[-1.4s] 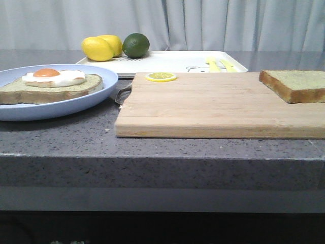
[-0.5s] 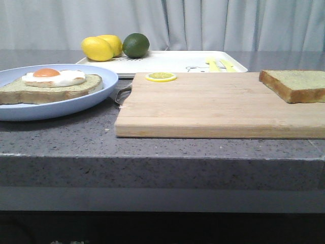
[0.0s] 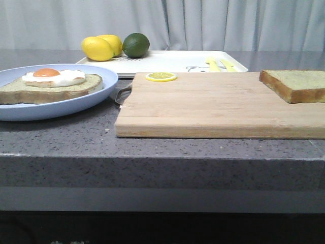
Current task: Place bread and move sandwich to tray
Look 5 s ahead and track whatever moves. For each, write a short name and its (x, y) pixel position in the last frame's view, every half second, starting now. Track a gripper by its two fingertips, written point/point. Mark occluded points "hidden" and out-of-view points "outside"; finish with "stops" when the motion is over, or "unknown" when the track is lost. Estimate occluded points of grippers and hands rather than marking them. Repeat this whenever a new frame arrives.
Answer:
plain bread slice: (300, 86) (300, 86) (300, 86) (300, 86) (300, 86) (300, 86) (300, 86) (298, 86) (295, 86) (292, 85) (301, 82)

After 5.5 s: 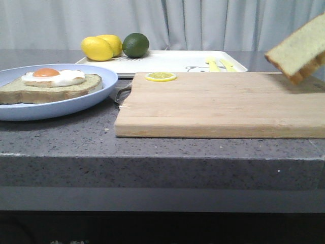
plain bread slice: (304, 48) (165, 9) (58, 17) (31, 57) (38, 65) (45, 66) stops
robot's right gripper: outside outside outside (71, 37)/(75, 44) (71, 40)/(80, 57) outside/(132, 22) outside outside outside outside outside

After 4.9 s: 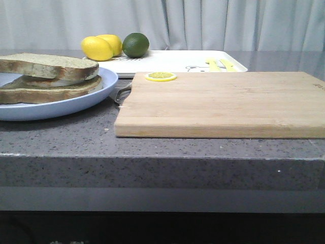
plain bread slice: (47, 66) (47, 66) (48, 65) (54, 58) (83, 33) (118, 23) (124, 40) (127, 43) stops
light blue plate: (46, 92) (46, 92) (46, 91) (52, 84) (81, 58) (117, 43) (122, 58) (123, 60) stops
toasted bread slice: (50, 90) (50, 90) (51, 89) (56, 83) (85, 57) (121, 41) (126, 55) (127, 58) stops
fried egg: (54, 78) (54, 78) (55, 77) (61, 71) (90, 47) (124, 34) (128, 49) (129, 52) stops
robot's left gripper: outside outside outside outside (28, 30)/(29, 29) (71, 38)/(72, 37) (78, 57)/(80, 55) (68, 31)/(77, 22) outside outside outside

